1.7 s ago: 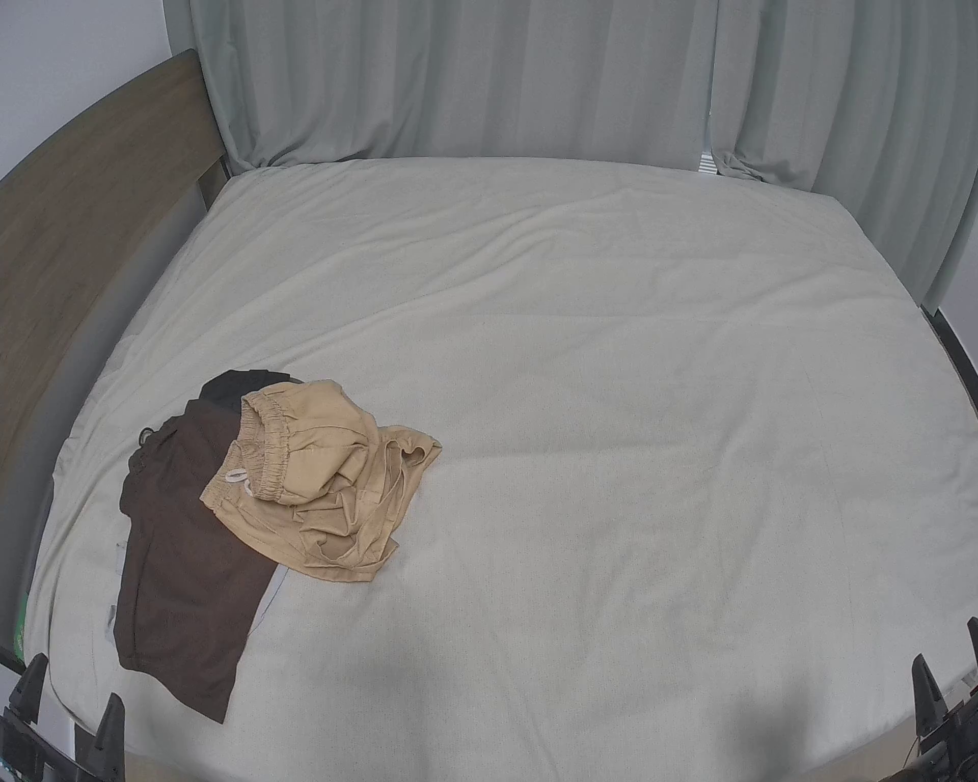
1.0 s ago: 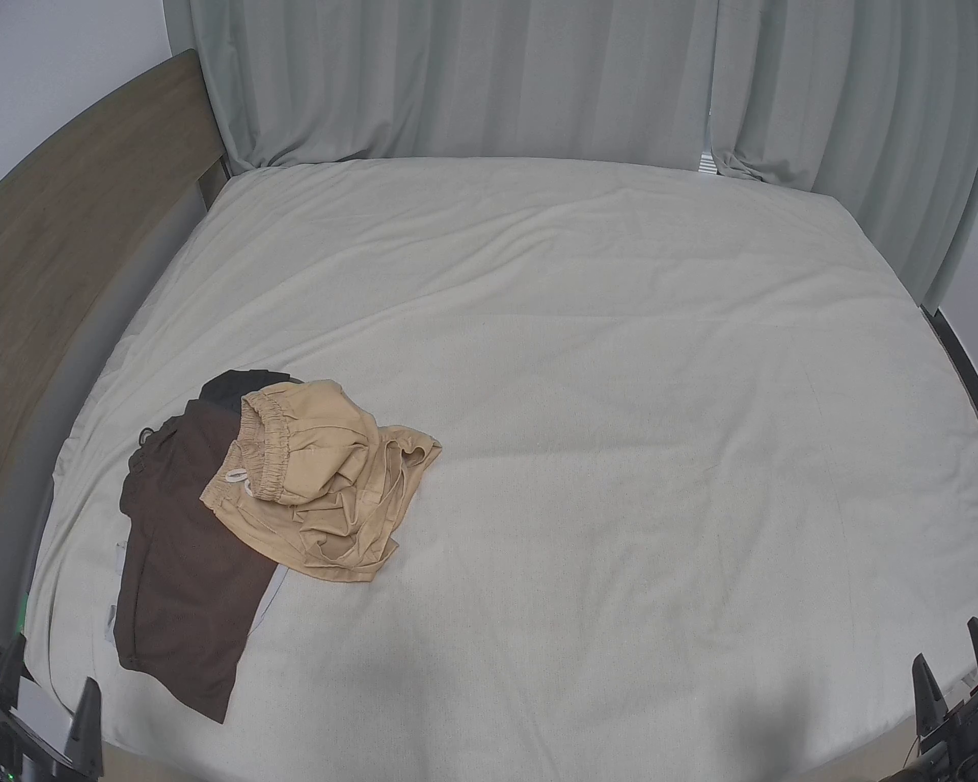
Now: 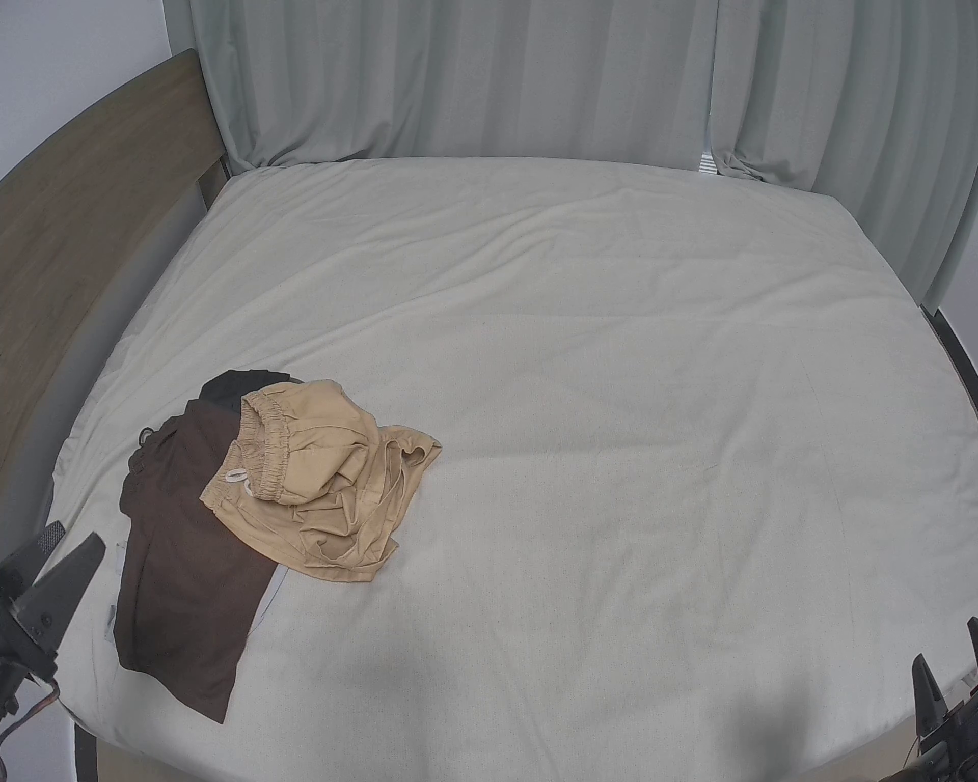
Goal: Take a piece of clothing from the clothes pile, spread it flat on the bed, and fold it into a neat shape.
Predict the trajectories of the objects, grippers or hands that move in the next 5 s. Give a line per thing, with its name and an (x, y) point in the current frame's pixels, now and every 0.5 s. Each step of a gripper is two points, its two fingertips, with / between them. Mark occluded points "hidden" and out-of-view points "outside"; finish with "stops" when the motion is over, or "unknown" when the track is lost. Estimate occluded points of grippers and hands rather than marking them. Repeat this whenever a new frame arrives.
robot's left gripper: (59, 524)/(95, 540) (119, 485)/(164, 484) (146, 465)/(189, 453) (174, 440)/(217, 424) (190, 441)/(229, 423) (215, 447)/(256, 436) (241, 445)/(282, 435) (273, 439)/(317, 430) (260, 439)/(302, 428) (277, 449)/(319, 439) (289, 450)/(324, 442)

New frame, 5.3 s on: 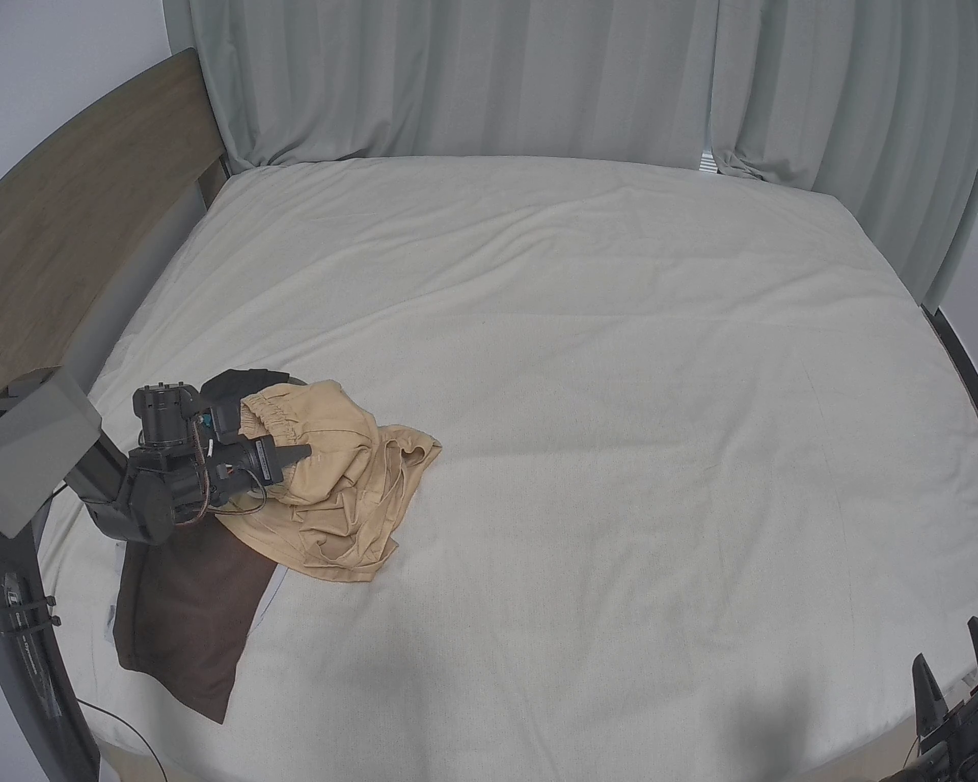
tan drawstring shorts: (321, 481) (323, 481) (325, 480) (328, 480) (332, 481) (348, 487) (368, 486) (407, 480) (462, 476) (523, 494) (574, 507)
robot's left gripper: (305, 448)/(307, 448) (304, 437)/(306, 436) (304, 421)/(307, 421) (304, 420)/(306, 419) (334, 410)/(336, 409) (375, 394)/(377, 391) (403, 387)/(406, 384) (449, 357)/(451, 353) (513, 313)/(515, 308) (595, 301)/(598, 295) (682, 325)/(685, 320)

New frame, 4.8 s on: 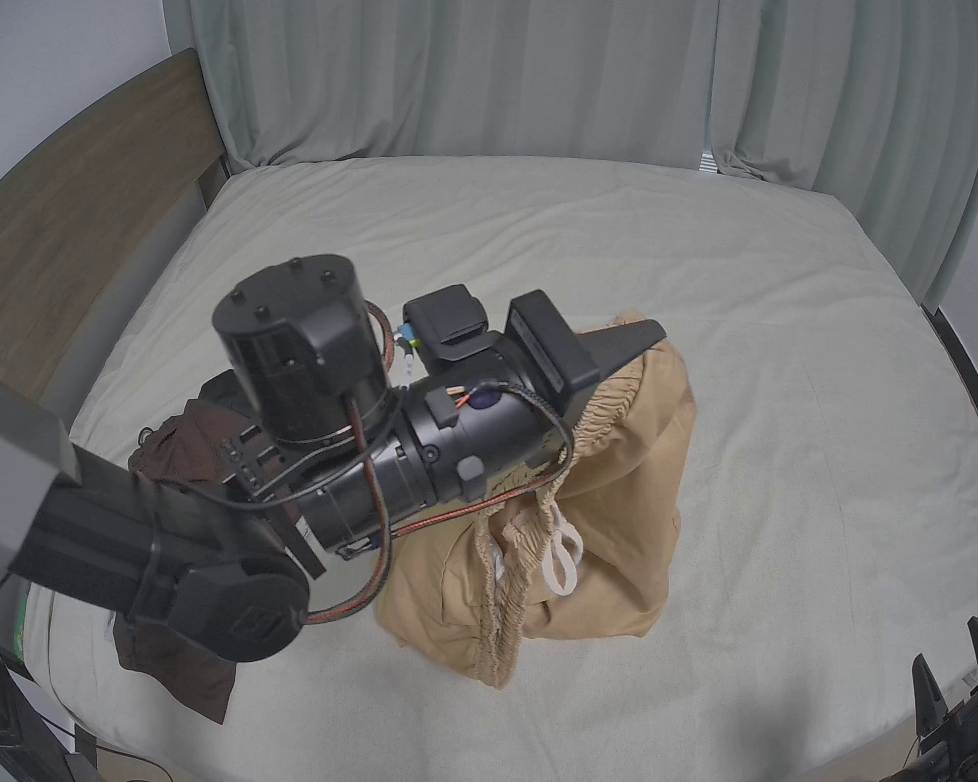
tan drawstring shorts: (547, 510) (613, 502) (656, 496) (605, 505) (555, 513) (514, 525) (492, 541) (486, 543) stops
robot's left gripper: (655, 332)/(658, 327) (742, 298)/(746, 292) (794, 114)/(795, 105) (679, 189)/(681, 180) (540, 329)/(541, 325) (472, 394)/(474, 392) (424, 450)/(426, 449) (384, 433)/(386, 432) (381, 431)/(383, 430) stops
robot's right gripper: (923, 651)/(973, 617) (923, 651)/(973, 617) (923, 651)/(973, 616) (923, 651)/(973, 617) (923, 651)/(973, 617) (923, 651)/(973, 617) (923, 651)/(973, 616) (923, 651)/(973, 616) (946, 630)/outside (972, 536)/outside (877, 511)/(892, 473)

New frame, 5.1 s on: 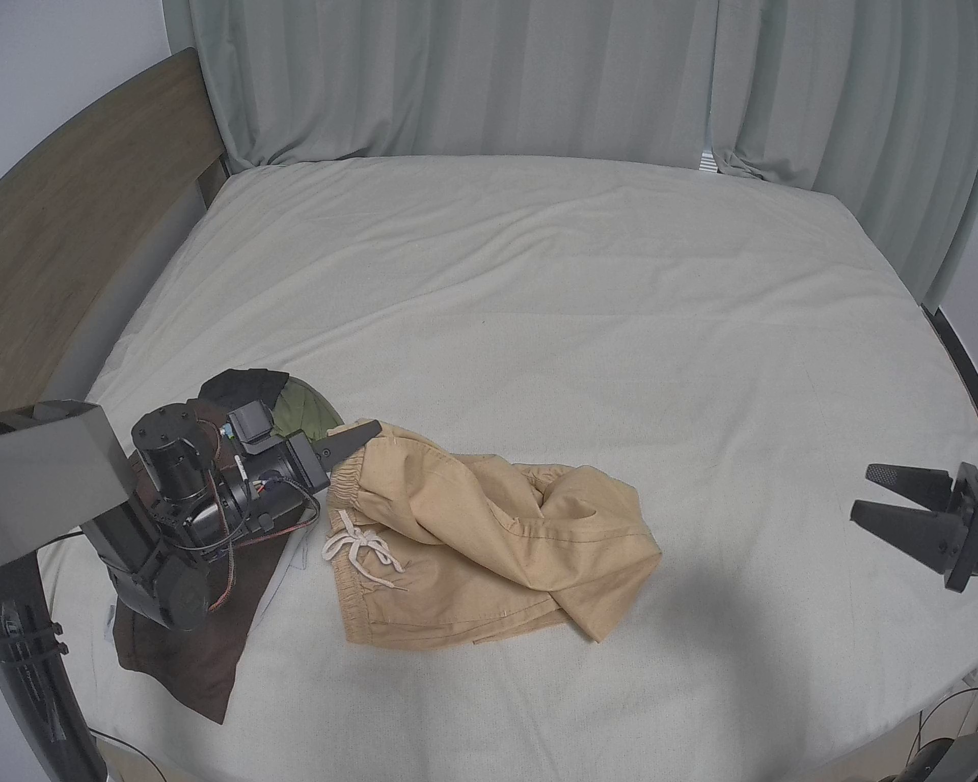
robot's right gripper: (861, 500)/(875, 464) (763, 473)/(789, 452) (691, 509)/(727, 503) (667, 523)/(706, 522) (653, 537)/(691, 540) (638, 535)/(675, 544) (639, 544)/(651, 550) (667, 515)/(668, 516) (660, 515)/(662, 515) (625, 567)/(649, 569) (622, 556)/(660, 563)

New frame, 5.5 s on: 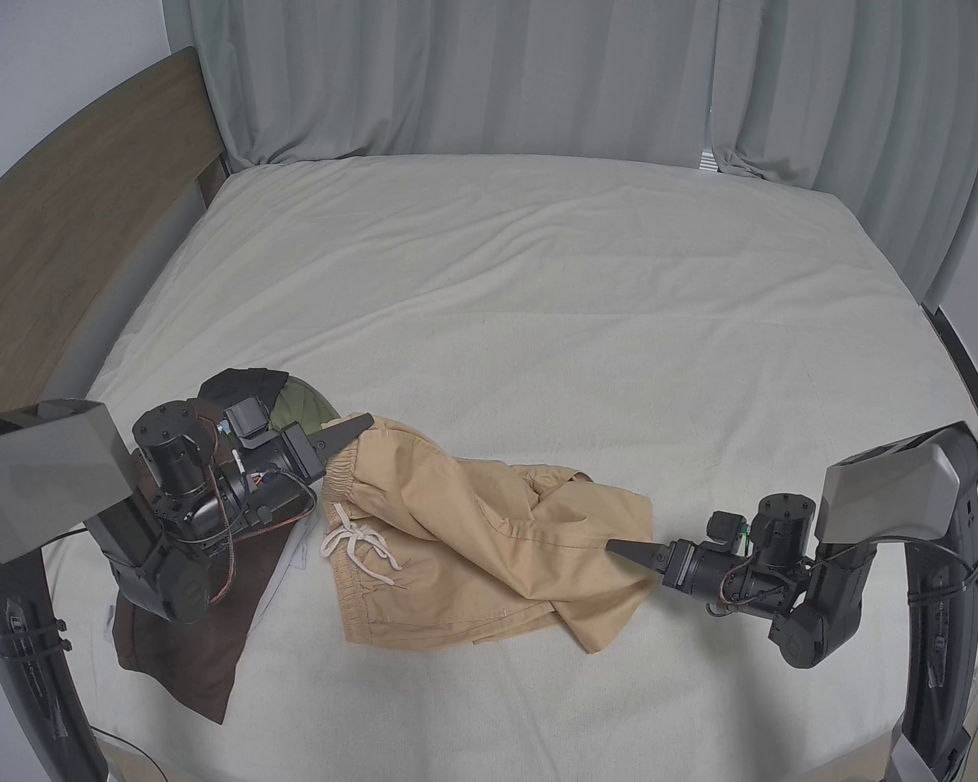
tan drawstring shorts: (477, 542) (478, 541) (478, 539) (478, 539) (477, 540) (477, 540) (480, 533) (485, 518) (493, 506) (500, 492) (502, 478)
robot's left gripper: (367, 419)/(368, 418) (367, 417)/(369, 416) (364, 410)/(365, 409) (364, 411)/(366, 409) (365, 411)/(367, 409) (365, 409)/(367, 407) (365, 400)/(367, 399) (363, 367)/(364, 366) (354, 343)/(356, 342) (348, 343)/(350, 343) (327, 343)/(329, 343)
robot's right gripper: (612, 541)/(645, 556) (622, 524)/(651, 539) (643, 528)/(664, 540) (641, 533)/(658, 540) (608, 559)/(628, 558) (617, 555)/(620, 555) (643, 528)/(644, 528) (666, 490)/(667, 490) (685, 458)/(686, 458) (713, 421)/(713, 421) (737, 388)/(737, 389)

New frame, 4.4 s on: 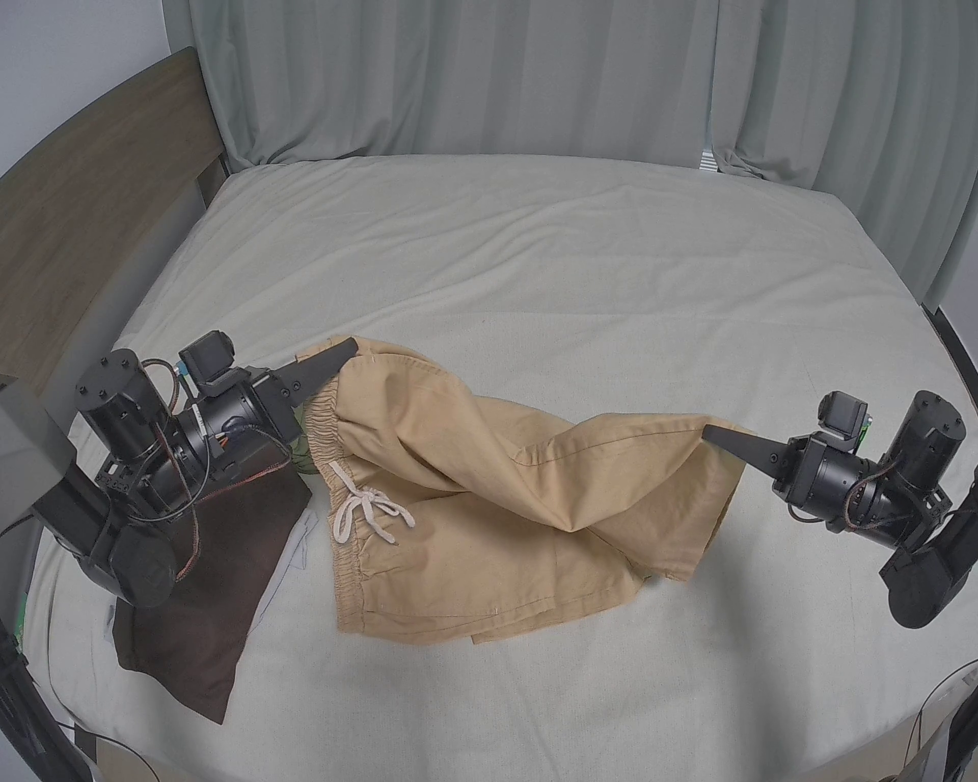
tan drawstring shorts: (500, 495) (501, 481) (505, 468) (507, 458) (507, 454) (505, 452) (500, 450) (497, 451) (495, 455) (492, 460) (506, 489)
robot's left gripper: (349, 344)/(351, 344) (331, 340)/(333, 340) (317, 340)/(320, 341) (304, 336)/(307, 336) (295, 334)/(297, 334) (299, 340)/(301, 340) (307, 342)/(310, 342) (319, 335)/(321, 335) (323, 335)/(325, 334) (321, 341)/(323, 340) (313, 341)/(339, 324)
robot's right gripper: (708, 427)/(708, 428) (731, 394)/(732, 394) (755, 369)/(755, 370) (771, 347)/(771, 348) (777, 339)/(777, 340) (770, 326)/(770, 327) (740, 313)/(740, 314) (721, 312)/(722, 313) (704, 315)/(704, 316) (692, 318)/(693, 319) (690, 299)/(700, 306)

